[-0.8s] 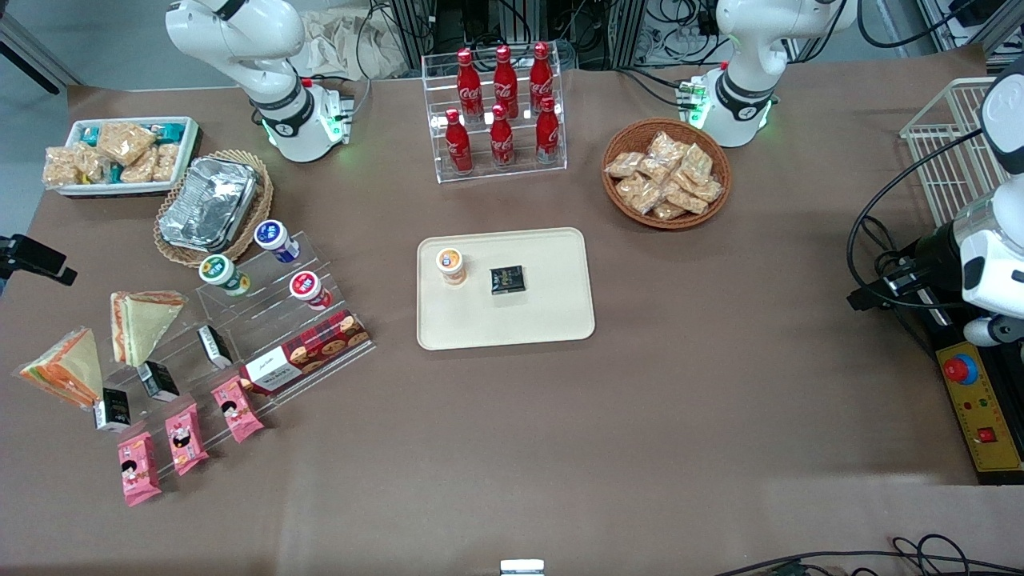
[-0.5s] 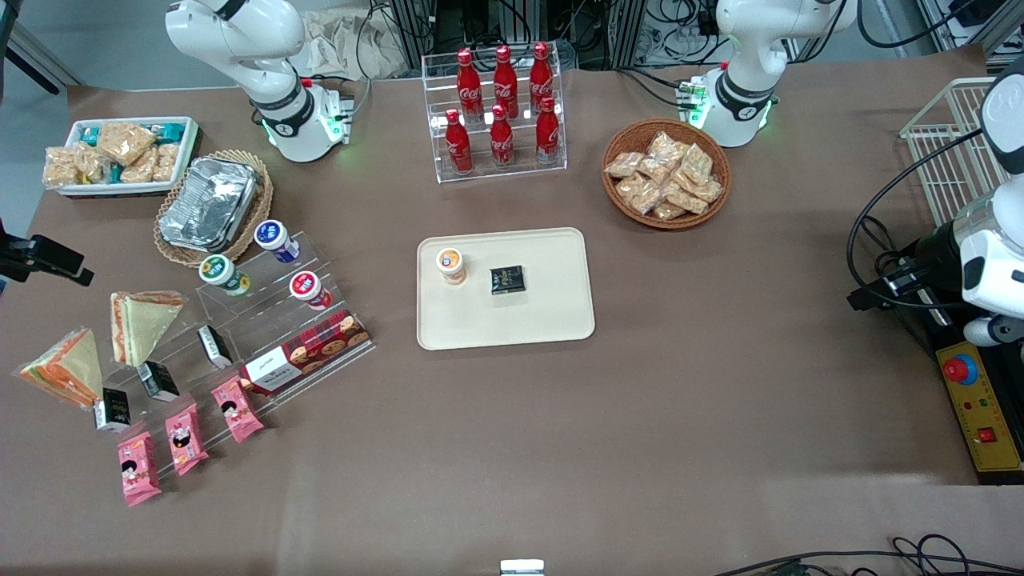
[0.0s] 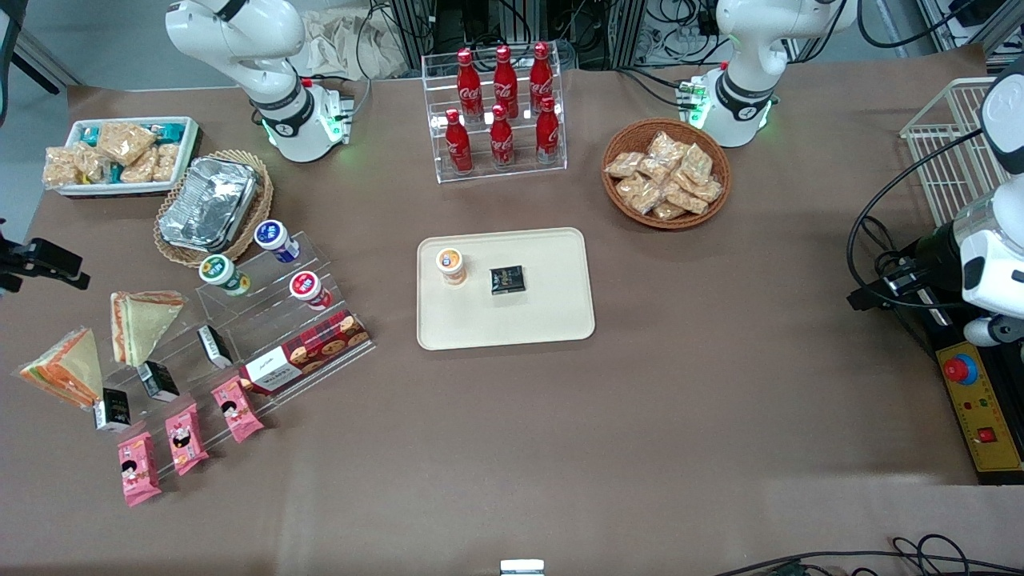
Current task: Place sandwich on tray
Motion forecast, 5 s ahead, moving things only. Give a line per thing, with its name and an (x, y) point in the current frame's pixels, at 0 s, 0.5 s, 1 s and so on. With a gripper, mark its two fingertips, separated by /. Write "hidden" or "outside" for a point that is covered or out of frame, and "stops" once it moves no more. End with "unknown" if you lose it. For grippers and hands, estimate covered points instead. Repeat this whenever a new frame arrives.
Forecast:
wrapped triangular sandwich: (66, 370) (66, 370) (66, 370) (66, 370) (66, 370) (59, 373) (68, 374) (255, 349) (416, 332) (500, 328) (501, 317)
black robot gripper: (88, 278)/(77, 286) (31, 291)/(25, 300) (50, 318)/(38, 323) (82, 332)/(35, 357) (83, 344)/(44, 365) (67, 345)/(35, 366) (64, 344)/(39, 365) (238, 326)/(223, 351) (410, 317)/(402, 342) (503, 317)/(500, 338) (498, 306)/(500, 327)

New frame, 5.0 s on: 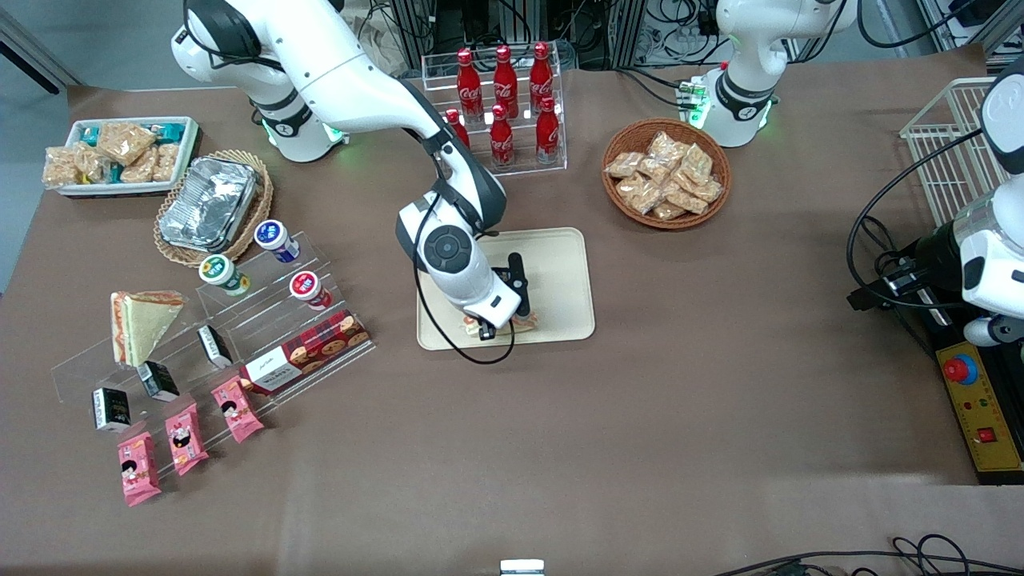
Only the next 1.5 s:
black robot gripper: (502, 306)/(504, 326) (406, 315)/(402, 335) (310, 324)/(299, 343) (214, 333)/(197, 352)

